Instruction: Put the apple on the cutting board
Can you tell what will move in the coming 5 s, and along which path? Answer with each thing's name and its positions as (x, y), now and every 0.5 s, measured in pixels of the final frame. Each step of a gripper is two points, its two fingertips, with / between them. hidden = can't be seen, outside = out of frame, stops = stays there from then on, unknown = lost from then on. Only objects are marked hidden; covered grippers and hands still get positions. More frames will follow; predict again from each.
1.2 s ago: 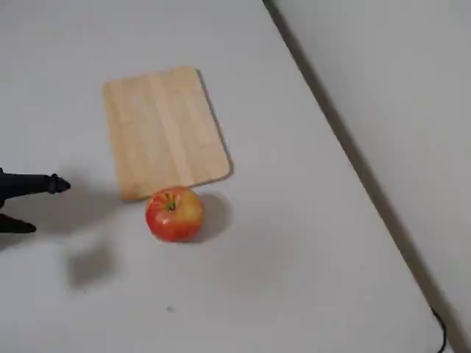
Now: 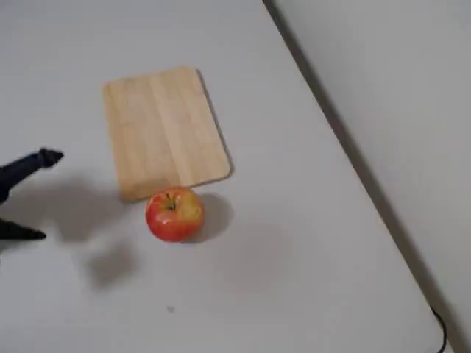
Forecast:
red apple: (174, 214) (174, 214) (173, 213) (171, 211) (167, 197) (161, 164) (156, 131) (152, 111) stops
black robot gripper: (63, 154)/(46, 236) (155, 158)/(112, 234) (195, 169)/(143, 234) (201, 185)/(151, 235) (201, 180)/(155, 222) (192, 145)/(153, 190) (183, 111)/(151, 158) (166, 80)/(138, 134) (139, 56)/(106, 122) (111, 33)/(75, 110) (69, 136)/(52, 174)

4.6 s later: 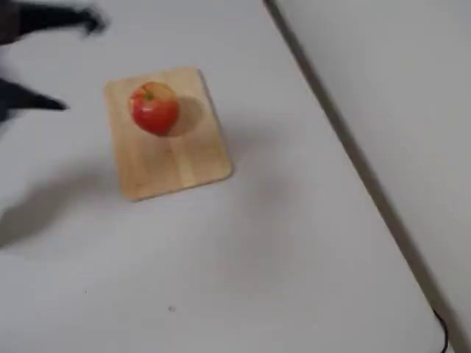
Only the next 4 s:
black robot gripper: (106, 28)/(68, 107) (60, 162)/(48, 191) (43, 218)/(41, 226) (44, 220)/(42, 228) stops

